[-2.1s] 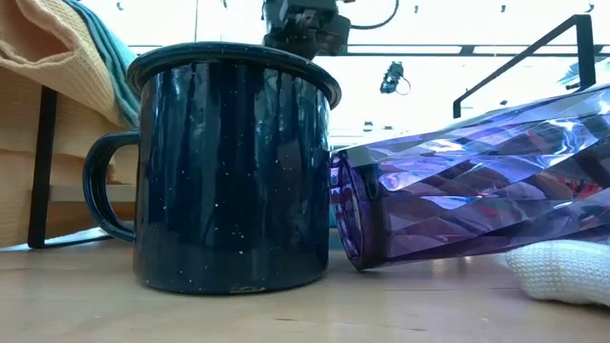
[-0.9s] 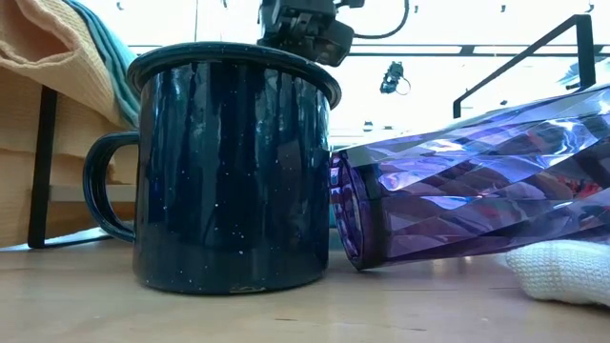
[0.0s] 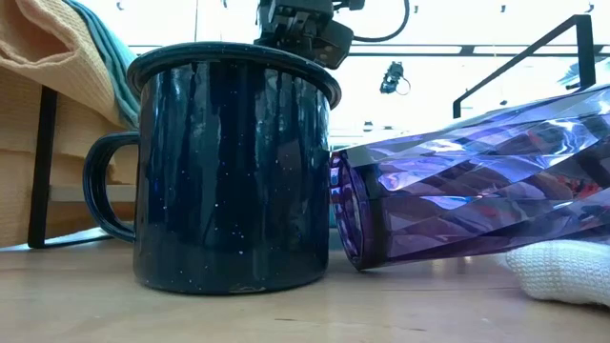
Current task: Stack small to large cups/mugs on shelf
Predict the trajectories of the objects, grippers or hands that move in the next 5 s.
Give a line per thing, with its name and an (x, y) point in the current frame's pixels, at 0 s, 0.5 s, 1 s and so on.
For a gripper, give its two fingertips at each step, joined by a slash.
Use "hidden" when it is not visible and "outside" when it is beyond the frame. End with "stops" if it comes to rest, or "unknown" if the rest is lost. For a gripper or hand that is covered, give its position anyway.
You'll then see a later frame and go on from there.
robot's left gripper: (286, 131)/(289, 128) (285, 133)/(291, 126) (284, 133)/(290, 126) (284, 131)/(290, 123) (297, 112)/(303, 103) (317, 76)/(324, 63) outside outside outside outside outside

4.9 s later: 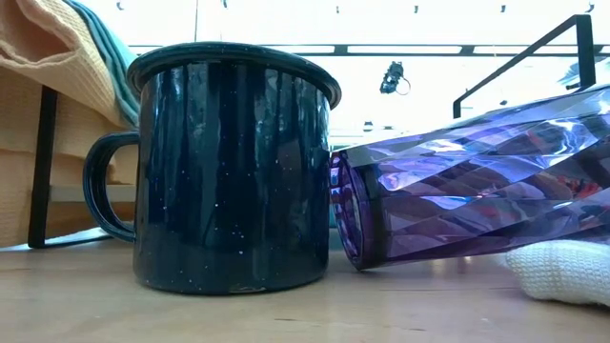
light blue plastic cup: (322, 188) (322, 188) (322, 188) (322, 188) (322, 188) (322, 188) (322, 188) (322, 188) (326, 182) (335, 171) (345, 161)
robot's right gripper: outside outside (314, 68)/(314, 71) (347, 139)/(348, 142) (341, 146)/(342, 148) (332, 153)/(334, 157) (332, 171)/(335, 175) (323, 176)/(324, 177) (324, 170)/(324, 170) (333, 142)/(333, 142) (345, 128)/(345, 128)

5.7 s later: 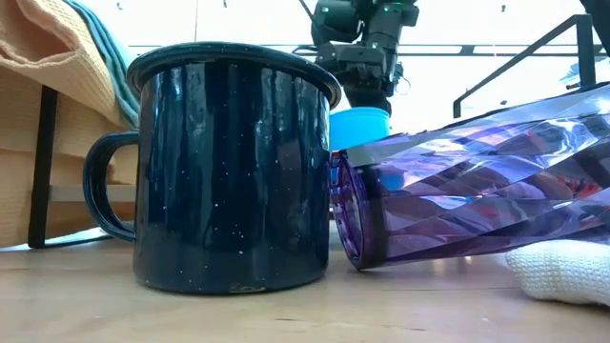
robot's right gripper: (354, 143)/(354, 143) (348, 144)/(349, 145) (348, 144)/(350, 146) (350, 143)/(352, 146) (344, 131)/(347, 135) (335, 102)/(338, 107) (356, 122)/(359, 125) (376, 132)/(380, 134) (372, 137)/(380, 141) (385, 163)/(393, 165) (384, 173)/(393, 175)

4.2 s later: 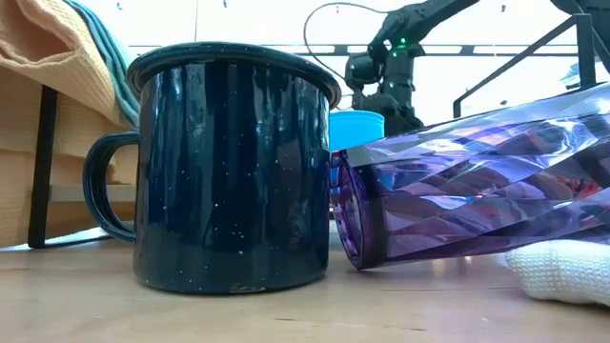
small clear plastic cup: hidden hidden hidden hidden hidden hidden (380, 139) (384, 127) (394, 105) (408, 105) (425, 120)
robot's right gripper: (386, 155)/(395, 158) (381, 165)/(390, 168) (384, 177)/(393, 179) (383, 182)/(391, 184) (381, 182)/(382, 182) (375, 174)/(375, 174) (373, 140)/(373, 140) (384, 113)/(384, 113) (401, 90)/(401, 90) (421, 95)/(421, 95) (429, 117)/(429, 117)

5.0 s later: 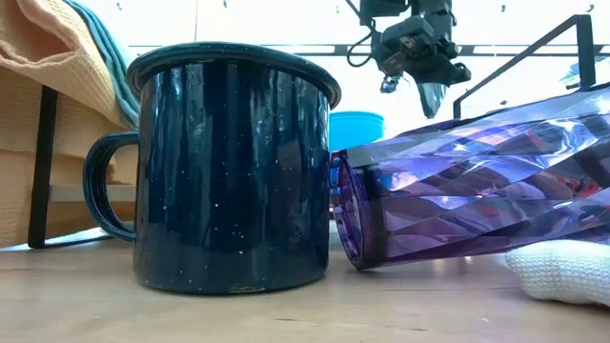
small clear plastic cup: (425, 120) (422, 132) (420, 137) (420, 139) (423, 146) (424, 148) (421, 156) (420, 158) (420, 163) stops
robot's right gripper: (429, 117)/(429, 117) (428, 133)/(428, 133) (420, 133)/(420, 133) (420, 134)/(420, 134) (426, 143)/(426, 143) (423, 142)/(425, 144) (415, 139)/(421, 143) (415, 138)/(422, 142) (396, 122)/(404, 129) (369, 88)/(376, 97) outside

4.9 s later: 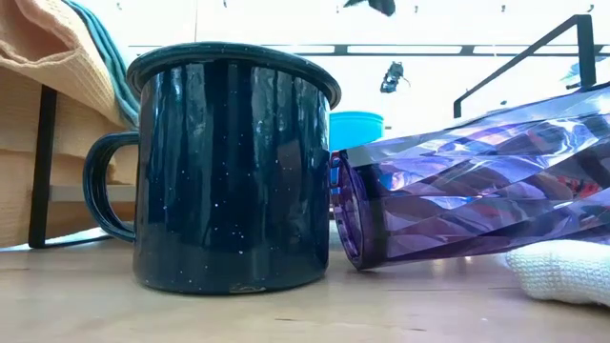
robot's right gripper: outside outside outside outside outside outside outside outside outside outside (338, 36)/(343, 43)

